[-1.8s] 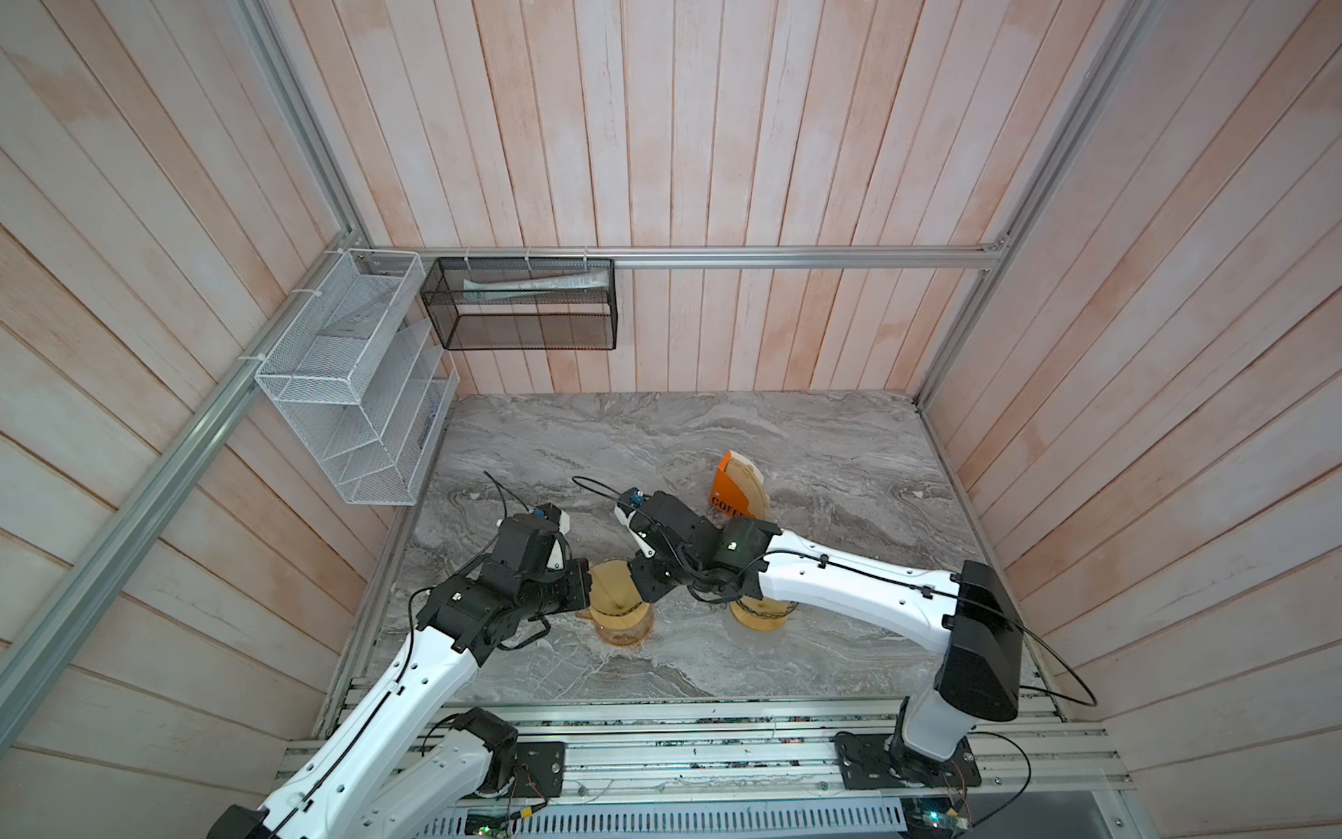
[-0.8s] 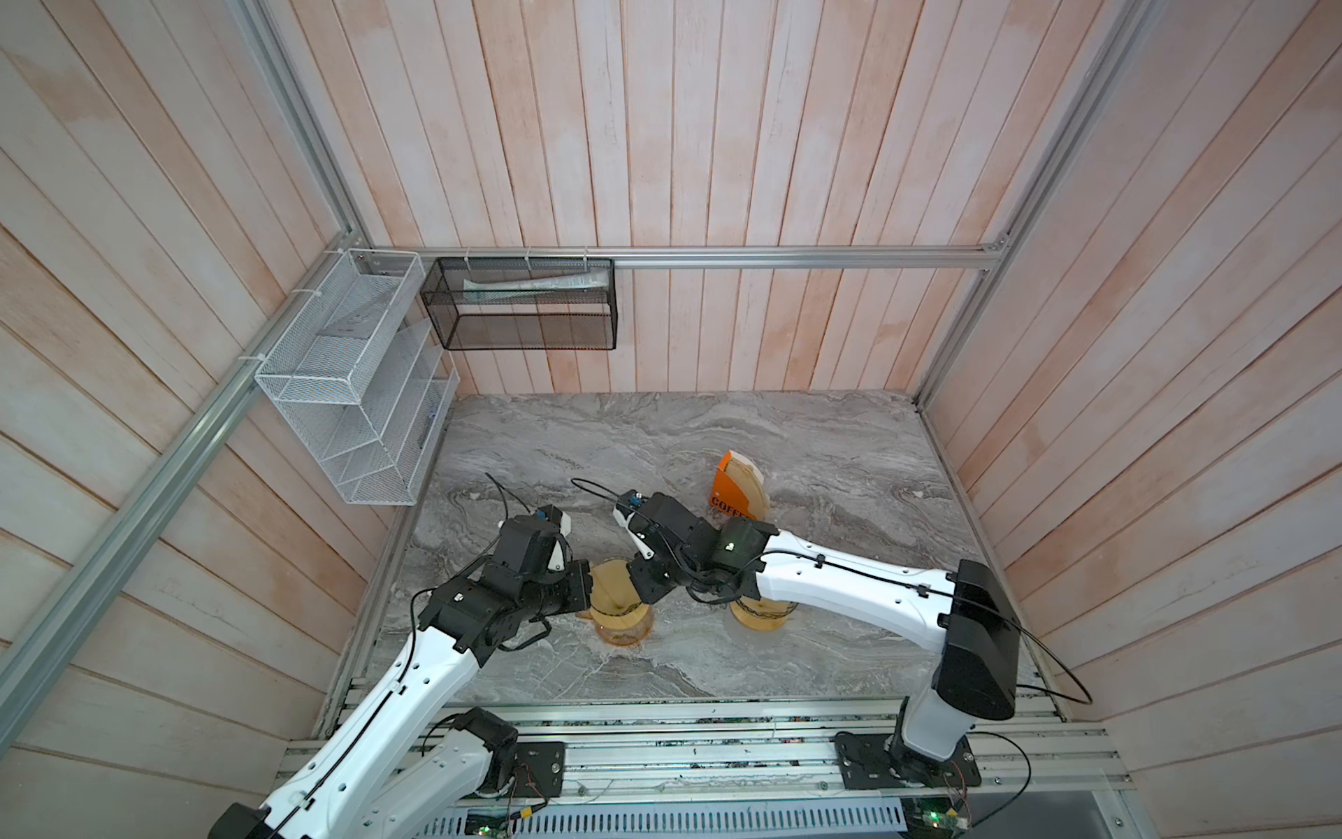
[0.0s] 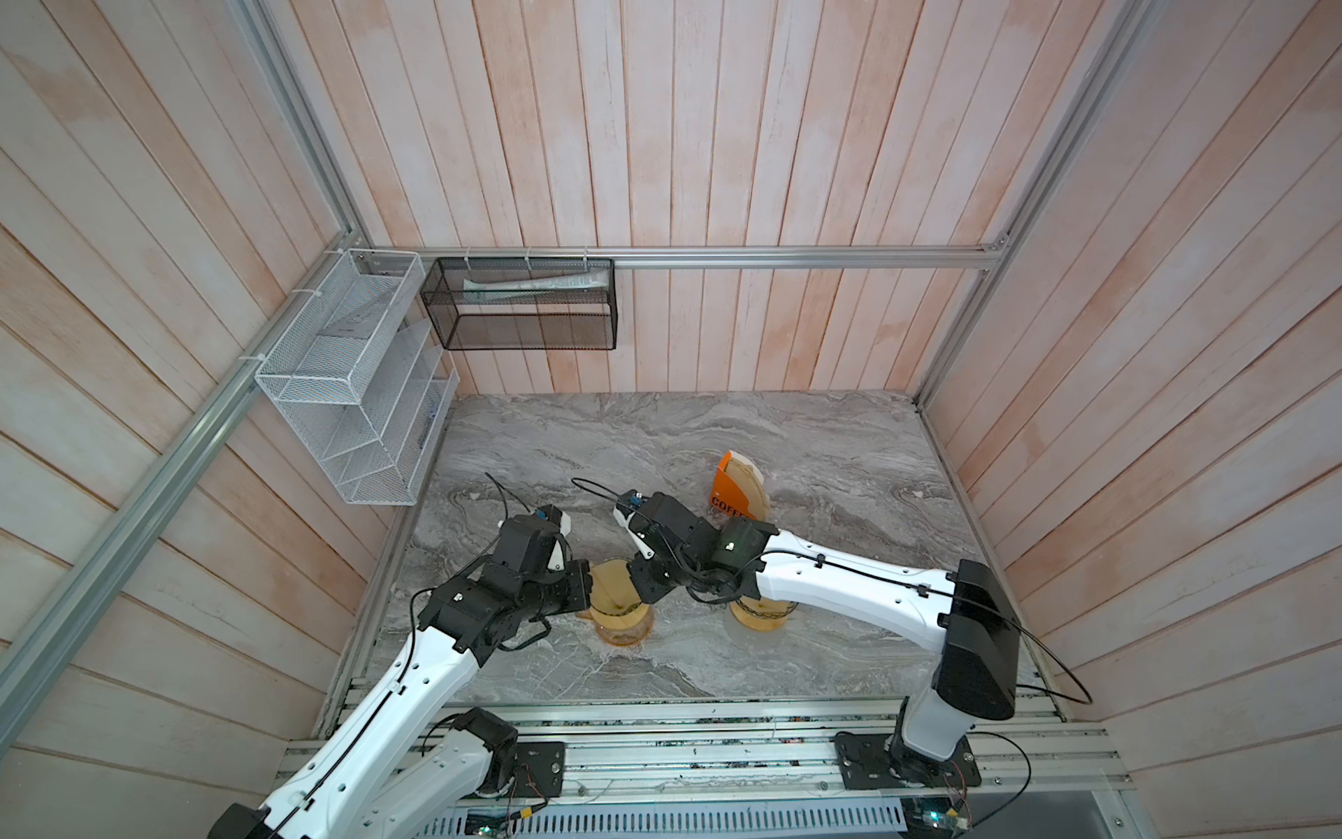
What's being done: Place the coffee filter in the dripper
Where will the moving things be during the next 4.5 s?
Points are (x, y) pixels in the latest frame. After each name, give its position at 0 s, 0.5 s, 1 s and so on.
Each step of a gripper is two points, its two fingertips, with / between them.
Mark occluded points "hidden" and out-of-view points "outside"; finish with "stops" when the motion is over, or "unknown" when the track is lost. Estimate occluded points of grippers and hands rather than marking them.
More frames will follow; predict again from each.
left gripper: (593, 587)/(591, 581) (591, 579)/(591, 573) (591, 564)/(591, 547) (591, 549)/(591, 522) (591, 529)/(589, 491) (526, 491)/(551, 466) (495, 510)/(545, 487) (461, 531)/(530, 503) stops
right gripper: (629, 573)/(631, 564) (629, 571)/(631, 562) (664, 556)/(660, 539) (699, 541)/(690, 516) (755, 522)/(740, 487) (853, 514)/(860, 478) (866, 545)/(883, 510) (864, 547)/(885, 512) (861, 547)/(880, 511) (855, 542)/(872, 506)

